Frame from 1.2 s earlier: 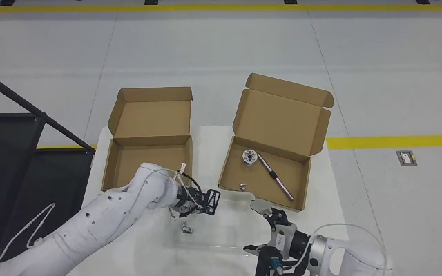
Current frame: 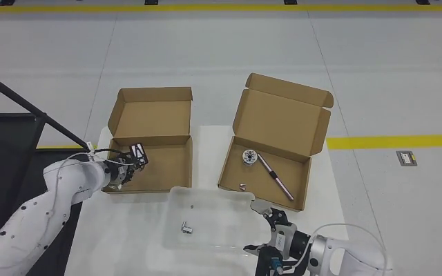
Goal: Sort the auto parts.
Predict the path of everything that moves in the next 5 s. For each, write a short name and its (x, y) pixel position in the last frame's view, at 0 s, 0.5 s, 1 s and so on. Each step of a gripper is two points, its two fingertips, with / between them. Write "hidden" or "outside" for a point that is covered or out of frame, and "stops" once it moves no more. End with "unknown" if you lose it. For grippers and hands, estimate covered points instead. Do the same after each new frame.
left gripper: (130, 166)/(132, 175) (139, 162)/(141, 171) (148, 159)/(151, 168) (161, 151)/(162, 172) (190, 160)/(178, 196) (202, 186)/(183, 222) (207, 198)/(188, 233) (205, 209)/(189, 240) (195, 216)/(185, 239) (191, 223)/(185, 234) (189, 223)/(185, 231)
right gripper: (251, 202)/(243, 249) (251, 202)/(243, 249) (251, 202)/(243, 249) (251, 202)/(243, 249) (251, 202)/(243, 249) (260, 198)/(250, 243) (283, 187)/(266, 228) (297, 181)/(276, 219) stops

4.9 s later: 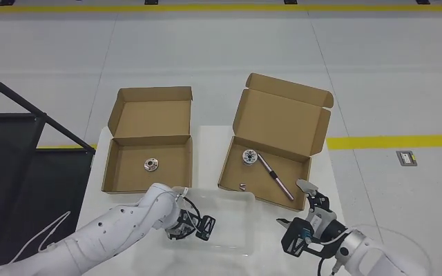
left gripper: (189, 224)/(185, 231) (189, 221)/(186, 229) (186, 211)/(183, 219) (166, 193)/(165, 201) (147, 175)/(147, 183) (150, 174)/(150, 182) (160, 173)/(161, 180) (163, 166)/(168, 175) (161, 155)/(171, 170) (160, 150)/(171, 173) (145, 150)/(171, 189)

